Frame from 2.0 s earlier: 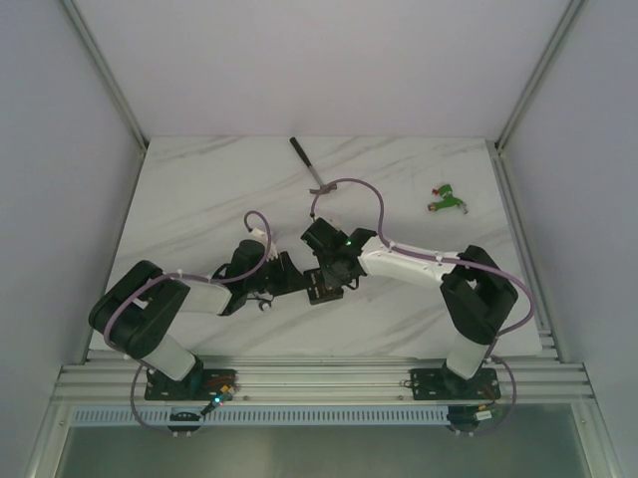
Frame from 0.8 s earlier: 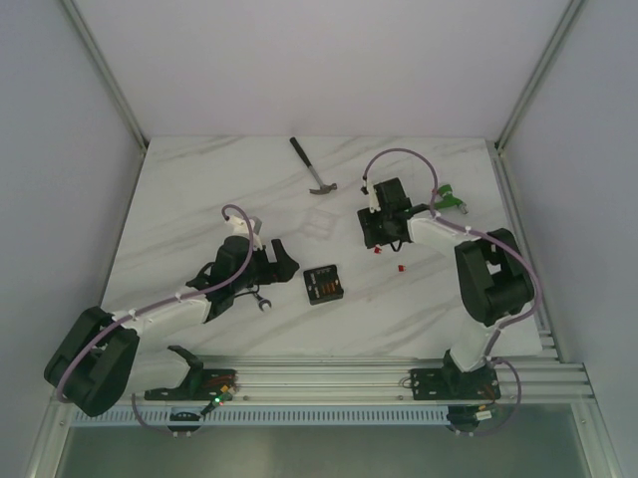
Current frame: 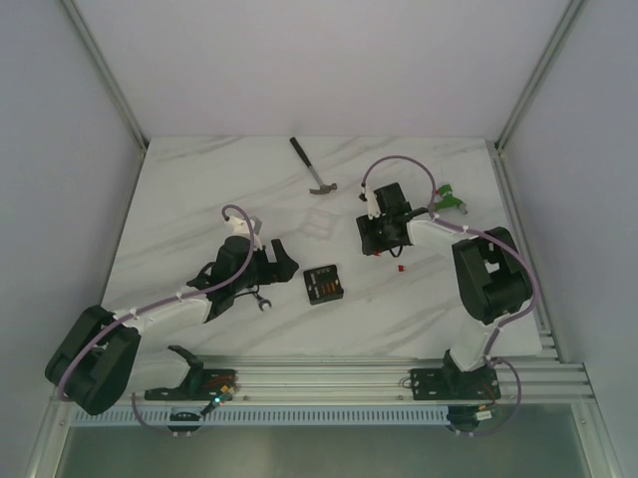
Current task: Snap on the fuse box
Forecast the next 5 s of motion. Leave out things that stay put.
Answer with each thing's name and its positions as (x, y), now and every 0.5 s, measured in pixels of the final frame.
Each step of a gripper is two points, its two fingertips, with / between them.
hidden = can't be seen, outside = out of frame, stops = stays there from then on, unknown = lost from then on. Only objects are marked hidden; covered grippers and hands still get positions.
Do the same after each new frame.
small red fuse: (377, 254) hidden hidden hidden hidden (372, 254) hidden hidden hidden (337, 234) (339, 245)
robot's left gripper: (270, 266)/(296, 264) (270, 267)/(297, 265) (270, 267)/(297, 265) (271, 267)/(297, 265) (273, 268)/(298, 267) (283, 264)/(306, 263) (309, 249)/(327, 251) (333, 240)/(343, 243) (339, 241)/(339, 241) (338, 237)/(338, 237) (339, 249)/(339, 249)
robot's right gripper: (364, 251)/(378, 246) (369, 256)/(379, 253) (371, 255)/(380, 252) (370, 254)/(378, 251) (370, 253)/(375, 251) (367, 248)/(373, 247) (351, 233)/(357, 234) (340, 235)/(346, 236) (336, 234)/(341, 234) (333, 228)/(344, 226) (343, 241)/(351, 231)

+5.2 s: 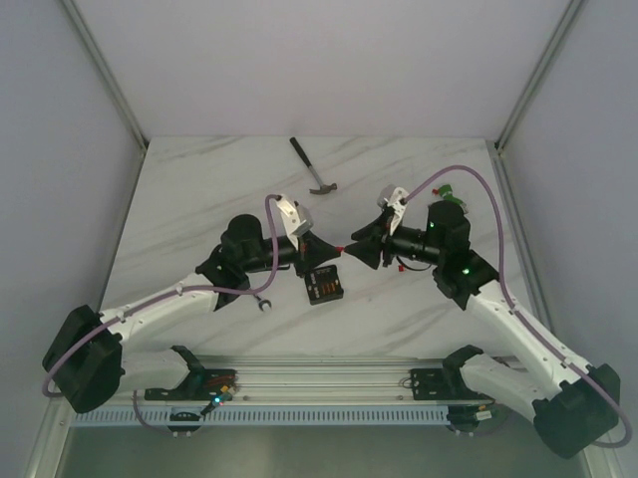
small red fuse: (340, 249) (343, 257) (344, 262) (343, 259) hidden hidden hidden hidden hidden hidden hidden
robot's left gripper: (340, 252)/(340, 252) (344, 262)/(344, 262) (346, 264)/(346, 264) (346, 259)/(347, 265) (304, 244)/(318, 250) (289, 275)/(296, 274) (300, 291)/(303, 290) (305, 290)/(309, 290) (278, 277)/(299, 275) (248, 263)/(278, 261) (245, 264)/(275, 261)
robot's right gripper: (345, 248)/(351, 236) (345, 259)/(347, 250) (345, 262)/(345, 258) (346, 259)/(346, 258) (346, 246)/(346, 245) (332, 258)/(333, 258) (326, 268)/(327, 268) (322, 271)/(323, 271) stops

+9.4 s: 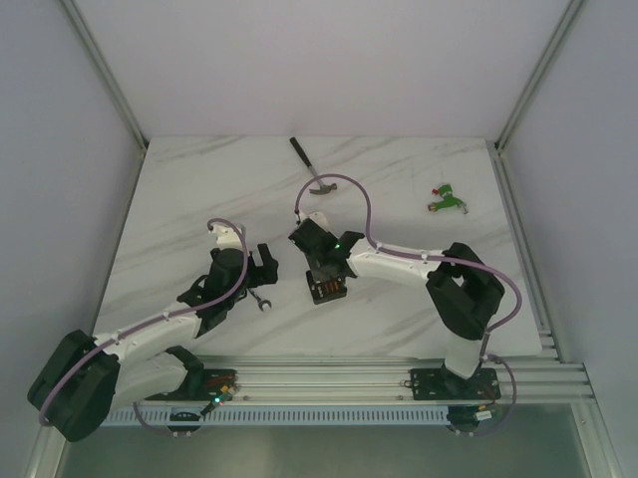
robot's left gripper: (245, 264)/(275, 261) (246, 264)/(275, 262) (246, 265)/(276, 263) (256, 268)/(283, 267) (279, 278)/(294, 278) (295, 288)/(305, 287) (299, 285)/(307, 285) stops

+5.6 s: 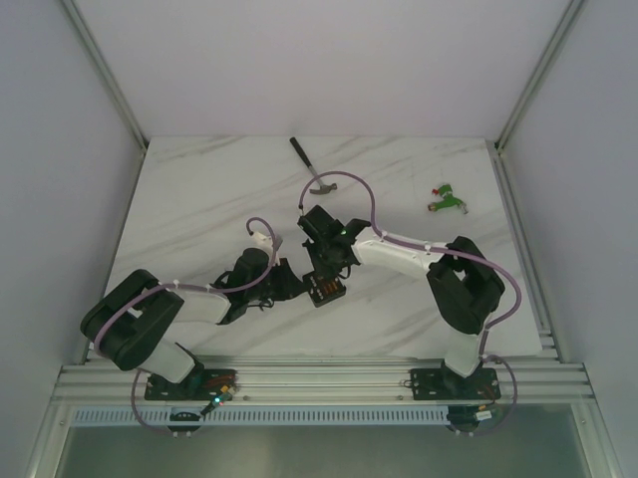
robot's left gripper: (303, 288)/(306, 287) (303, 287)/(306, 287) (303, 287)/(306, 287) (304, 287)/(306, 287) (304, 287)/(306, 287) (302, 286)/(306, 286) (290, 275)/(305, 275) (272, 267)/(298, 268) stops
robot's right gripper: (323, 278)/(323, 278) (323, 278)/(323, 278) (322, 279)/(322, 279) (322, 280)/(322, 280) (320, 279)/(320, 279) (316, 279)/(320, 277) (354, 274)/(371, 270) (389, 264)/(408, 264) (389, 265)/(407, 266) (375, 270)/(391, 271) (382, 265)/(399, 262)

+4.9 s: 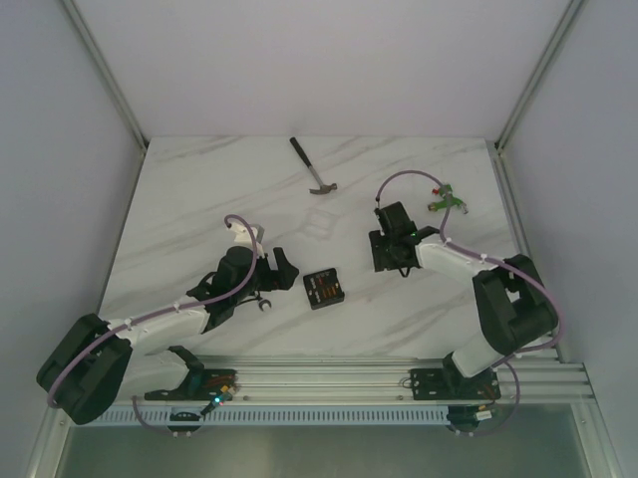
robot's left gripper: (270, 269)/(297, 270) (270, 269)/(297, 269) (270, 269)/(297, 269) (270, 269)/(297, 269) (270, 269)/(296, 269) (270, 269)/(296, 269) (270, 269)/(296, 269) (270, 269)/(296, 269) (272, 269)/(297, 270) (289, 264)/(309, 267) (319, 253)/(332, 259)
robot's right gripper: (379, 266)/(395, 263) (382, 264)/(399, 259) (383, 267)/(399, 264) (389, 269)/(403, 267) (384, 264)/(396, 263) (383, 266)/(394, 264) (385, 269)/(396, 267) (385, 267)/(393, 266) (385, 266)/(391, 266) (361, 249)/(367, 248) (336, 247)/(342, 248)

